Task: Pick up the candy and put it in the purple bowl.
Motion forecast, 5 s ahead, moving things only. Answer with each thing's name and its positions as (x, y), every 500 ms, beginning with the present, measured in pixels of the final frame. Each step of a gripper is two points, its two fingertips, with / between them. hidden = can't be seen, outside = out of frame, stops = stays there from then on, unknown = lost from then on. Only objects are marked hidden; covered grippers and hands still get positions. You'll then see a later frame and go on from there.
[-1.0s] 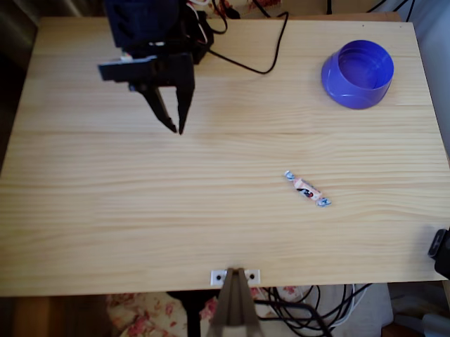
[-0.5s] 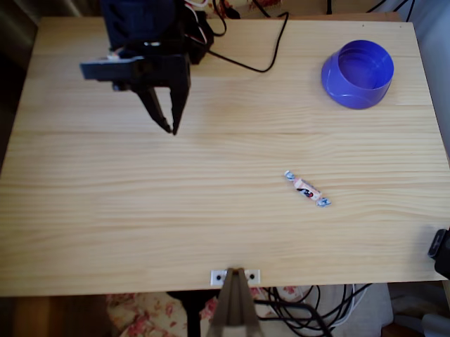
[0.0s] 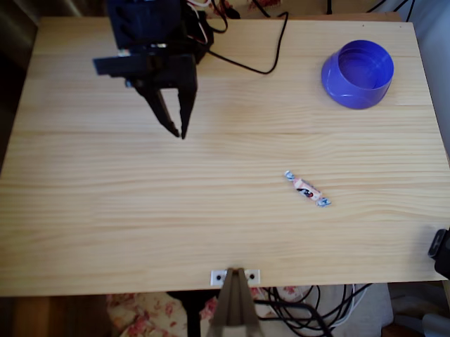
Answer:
wrapped candy: (307, 189) (307, 189) (307, 189) (307, 189) (307, 189) (307, 189) (307, 189) (307, 189) (307, 189) (311, 186) (332, 178)
gripper: (182, 139)/(182, 139) (190, 138)/(190, 138) (179, 132)/(179, 132) (191, 131)/(191, 131) (233, 150)/(232, 150) (282, 158)/(281, 158) (300, 173)/(294, 182) (313, 184)/(303, 198) (309, 186)/(298, 198) (318, 186)/(313, 191) (341, 176)/(337, 182)

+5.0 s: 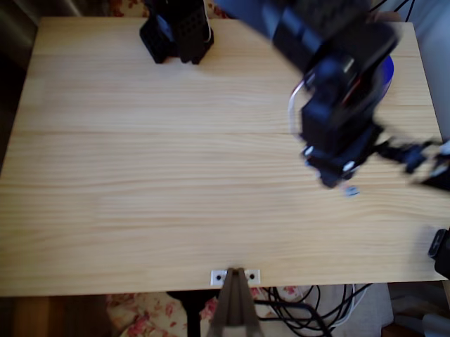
wrapped candy: (332, 178) (426, 79) (413, 27) (393, 44) (374, 61) (358, 74) stops
gripper: (341, 176)/(337, 182) (442, 72)/(440, 80) (416, 28)/(415, 35) (382, 47)/(381, 53) (380, 45)/(376, 58) (351, 112)/(351, 112) (217, 155)/(217, 155) (169, 129)/(169, 129) (161, 123)/(160, 123) (162, 124)/(162, 124) (167, 125)/(166, 125)

